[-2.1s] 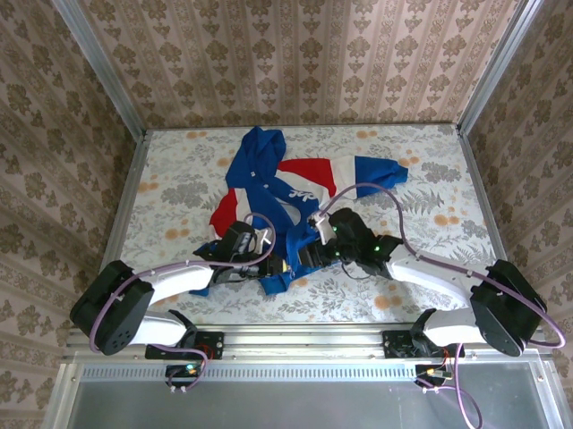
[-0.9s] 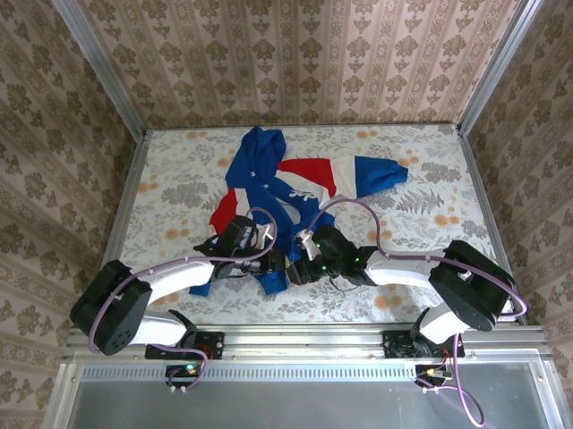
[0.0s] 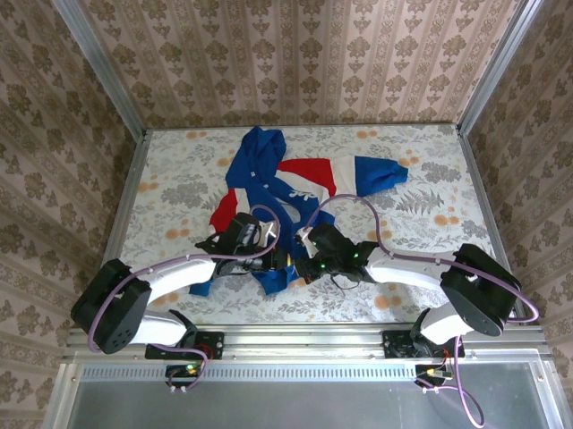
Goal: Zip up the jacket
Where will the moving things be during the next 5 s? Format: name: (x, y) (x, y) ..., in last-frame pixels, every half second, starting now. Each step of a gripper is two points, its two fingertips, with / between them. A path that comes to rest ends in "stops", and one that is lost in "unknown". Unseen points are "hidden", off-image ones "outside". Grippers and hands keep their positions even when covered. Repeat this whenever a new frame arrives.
robot's right gripper: (298, 266)/(298, 266) (304, 264)/(304, 264) (305, 267)/(305, 267) (305, 262)/(305, 262) (305, 266)/(308, 263) (308, 264)/(308, 264) (307, 267)/(310, 261) (301, 277)/(307, 265) (301, 273)/(303, 269) (302, 268)/(302, 268) (302, 268)/(302, 268)

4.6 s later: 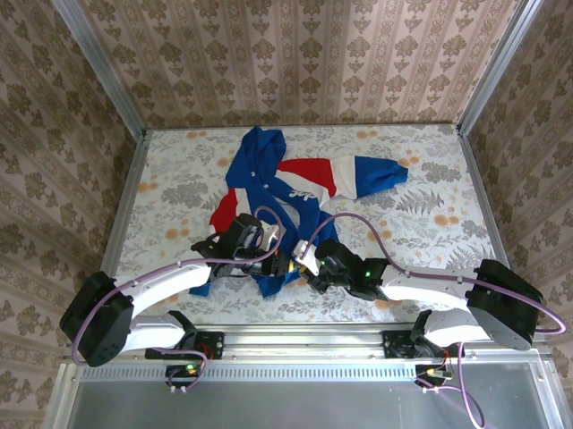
robot's left gripper: (291, 268)/(291, 268) (291, 269)/(291, 269) (290, 267)/(290, 267) (290, 271)/(290, 271) (277, 272)/(285, 274) (269, 268)/(279, 268) (275, 268)/(281, 268) (280, 269)/(280, 269) (277, 283)/(277, 283) (280, 278)/(280, 278) (282, 277)/(282, 277)
robot's right gripper: (302, 269)/(303, 267) (301, 267)/(301, 267) (302, 263)/(302, 263) (303, 265)/(303, 265) (298, 267)/(298, 267) (291, 272)/(291, 272) (289, 272)/(289, 272) (291, 262)/(291, 262) (289, 252)/(289, 252) (290, 281)/(293, 269) (286, 282)/(288, 271)

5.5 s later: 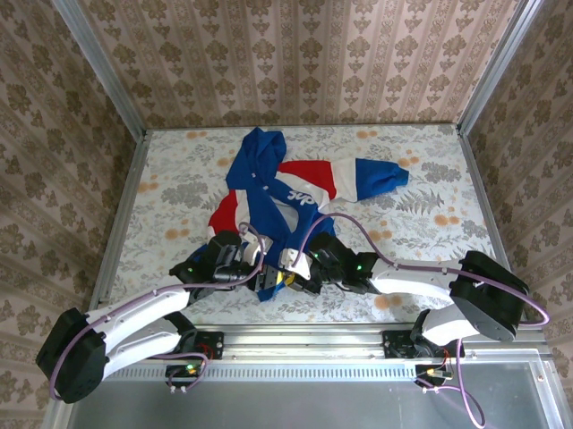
robot's right gripper: (287, 280)/(288, 276) (289, 283)/(290, 277) (288, 285)/(290, 274) (285, 280)/(288, 271) (288, 278)/(290, 269) (287, 274)/(287, 274) (292, 260)/(292, 260) (295, 266)/(297, 263) (287, 276)/(290, 265) (285, 270)/(286, 267) (287, 267)/(287, 267)

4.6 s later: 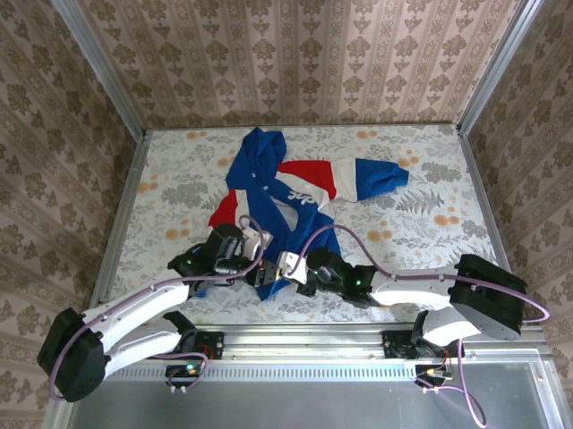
robot's left gripper: (280, 273)/(280, 273) (280, 272)/(280, 272) (281, 275)/(281, 275) (281, 269)/(281, 269) (279, 270)/(279, 270) (277, 274)/(277, 274) (274, 278)/(275, 278) (271, 280)/(271, 280) (263, 279)/(263, 279) (260, 277)/(260, 277) (261, 271)/(261, 271)
robot's right gripper: (286, 269)/(286, 269) (287, 264)/(287, 264) (292, 258)/(292, 258) (293, 248)/(293, 248) (300, 230)/(300, 230) (304, 215)/(304, 215) (308, 200)/(308, 200) (306, 189)/(306, 189) (295, 176)/(295, 176) (297, 159)/(297, 159) (293, 151)/(293, 151)

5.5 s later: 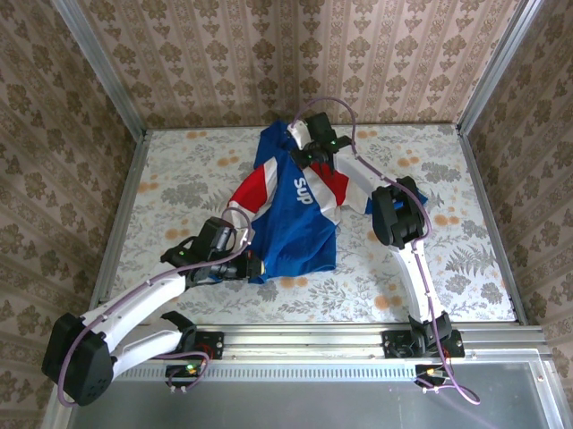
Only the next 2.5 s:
robot's left gripper: (262, 270)/(262, 270) (241, 261)/(254, 259) (188, 211)/(208, 207) (162, 213)/(194, 208) (167, 216)/(198, 213) (171, 206)/(202, 205)
robot's right gripper: (296, 153)/(296, 153) (308, 146)/(321, 139) (334, 172)/(352, 163) (383, 197)/(418, 196) (388, 208)/(420, 210) (386, 201)/(417, 202)

